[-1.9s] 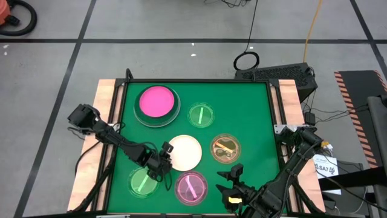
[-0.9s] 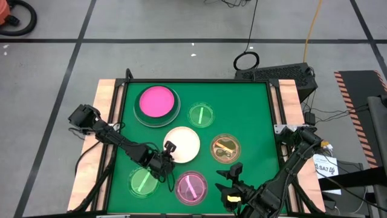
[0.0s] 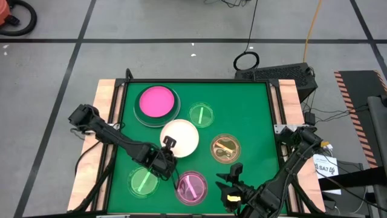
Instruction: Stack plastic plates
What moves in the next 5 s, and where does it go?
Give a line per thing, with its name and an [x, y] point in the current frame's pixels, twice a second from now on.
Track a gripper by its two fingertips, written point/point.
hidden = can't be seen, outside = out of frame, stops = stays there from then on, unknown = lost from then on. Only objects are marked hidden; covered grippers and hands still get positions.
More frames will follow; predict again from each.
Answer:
white plastic plate: [180, 138] [174, 128] [167, 117] [159, 110] [155, 102] stops
robot's left gripper: [173, 154]/[173, 155] [169, 145]/[169, 146] [164, 134]/[164, 135] [157, 126]/[157, 127] [156, 117]/[156, 118] [156, 112]/[156, 112] [158, 111]/[158, 112] [161, 112]/[162, 112] [159, 113]/[160, 113] [160, 112]/[162, 116] [166, 124]/[168, 129]
robot's right gripper: [216, 182]/[217, 174] [216, 179]/[216, 177] [217, 180]/[217, 179] [218, 182]/[218, 181] [218, 180]/[218, 180] [218, 180]/[218, 180] [218, 180]/[218, 180] [218, 180]/[218, 180] [218, 180]/[218, 180] [218, 180]/[218, 180] [220, 183]/[221, 182]

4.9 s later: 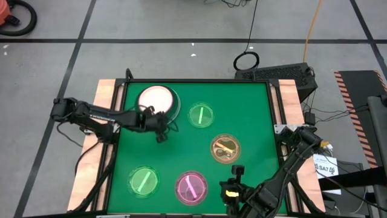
robot's left gripper: [164, 121]/[166, 126] [172, 129]/[173, 134] [170, 129]/[171, 135] [172, 134]/[172, 140] [172, 137]/[172, 142] stops
robot's right gripper: [219, 183]/[219, 182] [223, 181]/[223, 178] [224, 176]/[224, 170] [222, 177]/[223, 170] [224, 182]/[225, 175] [226, 171]/[227, 164] [227, 173]/[227, 166] [230, 166]/[231, 159] [229, 162]/[229, 158] [229, 160]/[229, 160] [224, 165]/[224, 165]

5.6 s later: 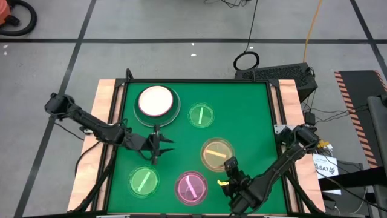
translucent orange plate: [217, 154] [216, 154] [213, 156] [213, 159] [212, 160] stops
robot's left gripper: [175, 143]/[175, 150] [177, 149]/[175, 160] [189, 159]/[186, 171] [199, 163]/[195, 172] [199, 165]/[197, 169] [199, 166]/[197, 169] [200, 164]/[196, 171] [199, 168]/[195, 173] [199, 165]/[196, 170] [200, 166]/[198, 168] [199, 168]/[199, 168]
robot's right gripper: [225, 168]/[225, 168] [224, 168]/[224, 168] [221, 170]/[221, 170] [221, 173]/[221, 173] stops

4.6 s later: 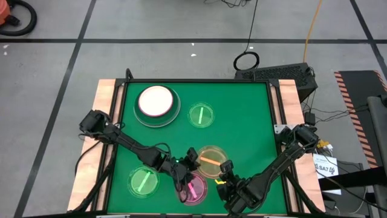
translucent orange plate: [212, 162] [211, 162] [211, 163] [211, 159] [204, 148] [192, 133] [182, 120] [177, 116] [173, 112] [170, 110] [167, 111]
robot's left gripper: [200, 166]/[199, 168] [199, 168]/[199, 168] [199, 170]/[199, 170] [200, 168]/[200, 168] [196, 157]/[195, 157] [184, 142]/[184, 142] [178, 130]/[178, 130] [174, 127]/[174, 127] [173, 123]/[173, 123] [170, 121]/[170, 121] [166, 122]/[166, 122]
robot's right gripper: [219, 175]/[219, 175] [218, 174]/[218, 172] [214, 183]/[213, 172] [216, 188]/[215, 176] [230, 188]/[231, 179] [233, 183]/[233, 180] [233, 182]/[233, 181] stops

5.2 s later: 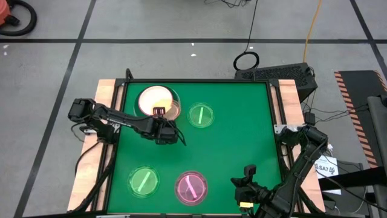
translucent orange plate: [166, 111] [157, 103] stops
robot's left gripper: [166, 121]/[166, 121] [159, 116]/[159, 116] [156, 112]/[156, 114] [156, 111]/[159, 116] [162, 118]/[164, 124] [178, 135]/[179, 141] [182, 139]/[182, 145] [187, 141]/[186, 147] [188, 145]/[188, 152] [188, 148]/[187, 155] [185, 160]/[184, 167]
robot's right gripper: [231, 179]/[231, 179] [231, 180]/[231, 179] [231, 180]/[231, 179] [229, 178]/[229, 178] [225, 177]/[225, 177] [219, 161]/[219, 161] [217, 159]/[217, 159] [216, 156]/[216, 156] [212, 151]/[212, 150] [210, 143]/[210, 142] [208, 137]/[210, 130]

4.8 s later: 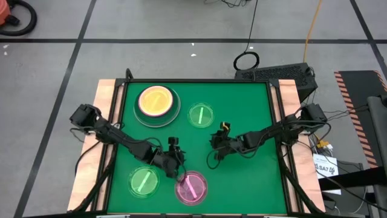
translucent green plate: [201, 115] [201, 115] [201, 115] [203, 121] [205, 127] [207, 133] [208, 141] [208, 143] stops
robot's left gripper: [186, 153]/[186, 160] [182, 168]/[181, 175] [183, 168]/[182, 175] [183, 168]/[182, 175] [184, 161]/[184, 168] [188, 156]/[187, 165] [191, 152]/[190, 165] [195, 153]/[192, 164] [197, 150]/[195, 157] [198, 150]/[196, 156] [199, 149]/[198, 154]
robot's right gripper: [209, 140]/[210, 135] [206, 134]/[207, 126] [207, 127]/[207, 123] [207, 126]/[207, 125] [206, 133]/[206, 133] [210, 146]/[210, 146] [212, 154]/[212, 154] [212, 157]/[212, 157] stops

